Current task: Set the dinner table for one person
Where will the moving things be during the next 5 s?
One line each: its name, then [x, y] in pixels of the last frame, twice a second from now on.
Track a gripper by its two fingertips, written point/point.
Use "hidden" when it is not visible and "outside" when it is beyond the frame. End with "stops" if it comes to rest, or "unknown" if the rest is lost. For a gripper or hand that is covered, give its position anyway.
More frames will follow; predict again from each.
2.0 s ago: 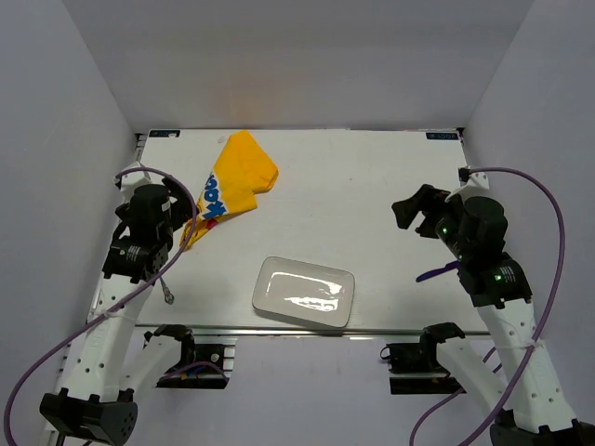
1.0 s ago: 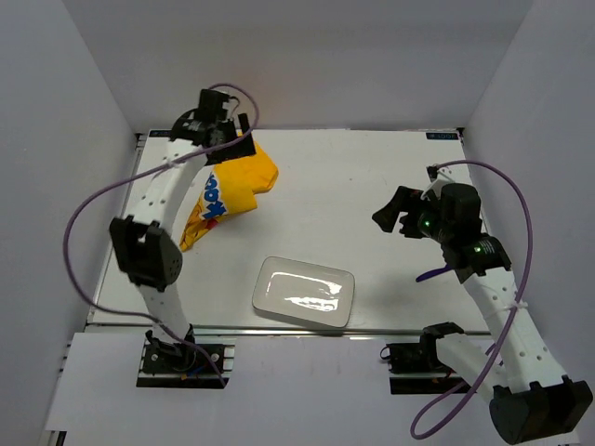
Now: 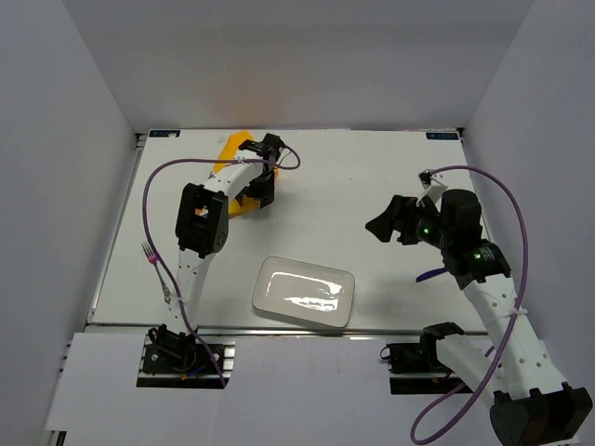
yellow Pikachu placemat: [232, 184] [246, 187] [309, 203] [331, 205] [327, 205] [297, 206] [295, 206] [303, 208] [315, 188] [309, 187] [302, 190]
robot's left gripper: [240, 204]/[260, 206] [258, 205]/[258, 205] [355, 172]/[355, 172] [283, 182]/[283, 182] [241, 231]/[241, 231] [208, 231]/[208, 231] [227, 232]/[227, 232] [248, 221]/[248, 221] [256, 183]/[256, 183] [241, 205]/[241, 205] [238, 213]/[238, 213]
robot's right gripper: [367, 224]/[390, 223] [368, 223]/[391, 223] [381, 213]/[406, 218] [378, 216]/[402, 224] [383, 216]/[409, 227] [383, 223]/[407, 237] [364, 225]/[384, 236] [366, 226]/[366, 226] [351, 152]/[352, 152] [344, 194]/[363, 209] [346, 188]/[358, 199]

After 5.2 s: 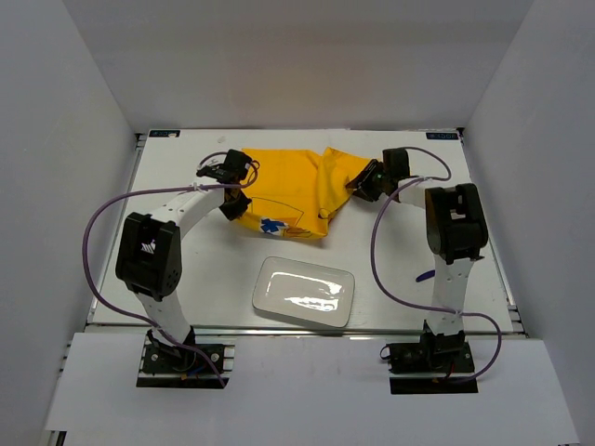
yellow Pikachu placemat: [299, 190] [303, 187] [310, 180] [310, 169] [306, 141] [301, 128] [297, 175] [297, 175] [298, 180] [301, 189] [304, 190]
robot's left gripper: [238, 215]/[238, 215] [239, 214]/[239, 214] [233, 147]/[233, 147] [201, 109]/[201, 109] [221, 77]/[221, 77] [220, 137]/[224, 135] [198, 207]/[215, 189] [226, 178]/[245, 161] [229, 212]/[249, 197] [233, 227]/[253, 212] [241, 230]/[262, 216]
robot's right gripper: [348, 186]/[354, 192] [354, 193]/[354, 193] [387, 156]/[387, 156] [445, 122]/[445, 122] [401, 79]/[401, 79] [390, 139]/[390, 139] [384, 196]/[403, 207] [350, 168]/[373, 174] [353, 200]/[377, 205] [361, 214]/[386, 221] [370, 215]/[394, 225]

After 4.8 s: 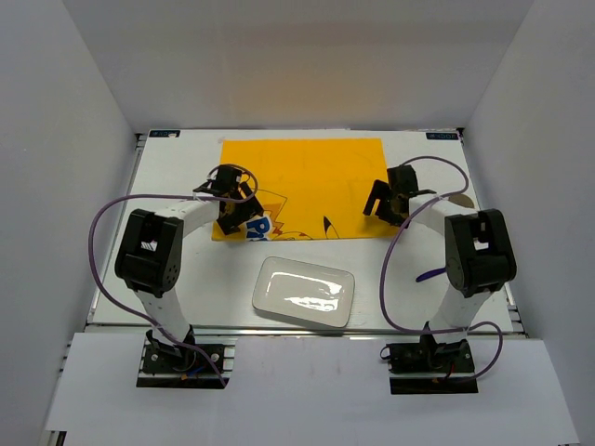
white rectangular plate: [303, 292] [303, 292] [303, 292] [303, 292] [303, 292] [303, 292] [303, 292] [302, 292] [307, 265] [311, 215] [306, 161]
robot's left gripper: [240, 229]/[262, 216] [240, 231]/[262, 216] [236, 235]/[259, 220] [236, 227]/[259, 212] [219, 206]/[245, 191] [189, 227]/[220, 216] [180, 229]/[211, 217] [178, 229]/[209, 217] [177, 230]/[208, 218] [174, 229]/[205, 216] [173, 229]/[204, 216]
robot's right gripper: [368, 214]/[392, 223] [371, 215]/[394, 225] [373, 215]/[396, 227] [374, 218]/[397, 229] [373, 221]/[396, 231] [352, 272]/[370, 277] [343, 294]/[353, 297] [342, 291]/[342, 291] [346, 263]/[347, 263] [349, 207]/[350, 207] [339, 147]/[340, 147]

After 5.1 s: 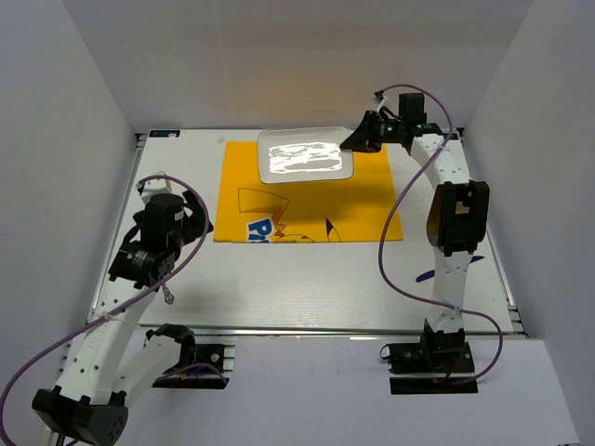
white rectangular plate: [305, 155] [315, 165] [312, 171] [311, 177] stops
beige cup: hidden hidden hidden [456, 212] [456, 212] hidden [456, 212] [456, 212] [454, 216] [442, 201] [391, 139]
robot's left gripper: [172, 229]/[203, 216] [173, 229]/[204, 216] [173, 230]/[205, 217] [176, 229]/[207, 217] [176, 229]/[208, 217] [176, 229]/[207, 217] [177, 230]/[208, 217] [184, 230]/[215, 219] stops
robot's right gripper: [341, 146]/[342, 147] [347, 163]/[348, 164] [344, 168]/[345, 169] [343, 172]/[344, 173] [337, 164]/[345, 175] [359, 140]/[375, 151] [419, 168]/[447, 181] [429, 193]/[455, 207] [443, 204]/[445, 206] [440, 193]/[440, 193] [376, 137]/[376, 137]

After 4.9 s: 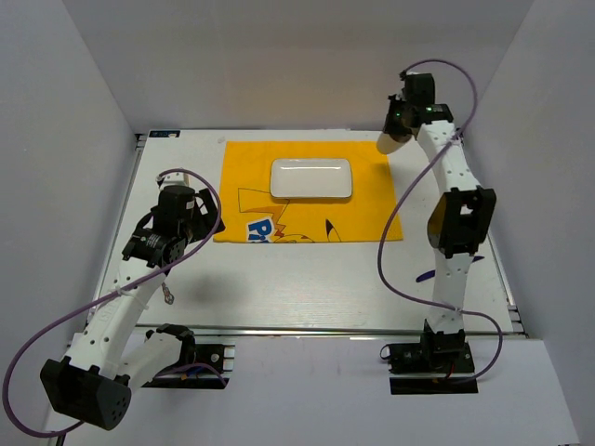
beige cup: [393, 138] [380, 144] [375, 144] stops
purple knife: [450, 268] [450, 268] [450, 268] [450, 268] [450, 268] [450, 268] [450, 268] [449, 266] [447, 258] [437, 253] [427, 237]
robot's right gripper: [387, 130]/[387, 130] [372, 138]/[372, 138] [369, 140]/[369, 140] [354, 133]/[379, 133] [420, 159]/[447, 174] [424, 240]/[441, 265] [422, 255]/[437, 278] [433, 266]/[440, 278] [435, 262]/[437, 264] [429, 261]/[430, 263] [424, 247]/[426, 249]

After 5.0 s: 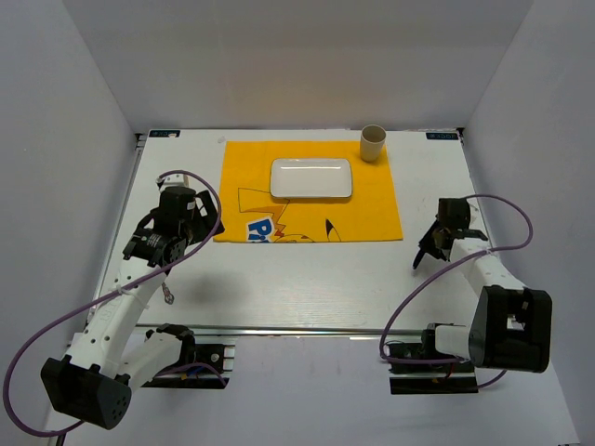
purple knife: [428, 238] [400, 210] [387, 199] stops
iridescent metal fork: [158, 272] [158, 272] [158, 272] [158, 272] [158, 272] [158, 272] [158, 272] [158, 272] [158, 272] [162, 269] [165, 258]
robot's left gripper: [187, 232]/[218, 221] [188, 231]/[219, 221] [190, 230]/[221, 221] [190, 230]/[221, 221] [190, 230]/[221, 221] [188, 231]/[218, 221] [168, 248]/[193, 230] [148, 270]/[169, 249] [150, 279]/[170, 260] [167, 273]/[169, 270] [168, 250]/[168, 250]
robot's right gripper: [424, 247]/[426, 249] [399, 219]/[402, 220] [389, 208]/[391, 208] [385, 209]/[387, 210] [386, 209]/[387, 209] [374, 205]/[399, 208] [350, 205]/[374, 206] [318, 244]/[336, 242] [313, 250]/[329, 247] [314, 249]/[330, 246] [316, 247]/[335, 244]

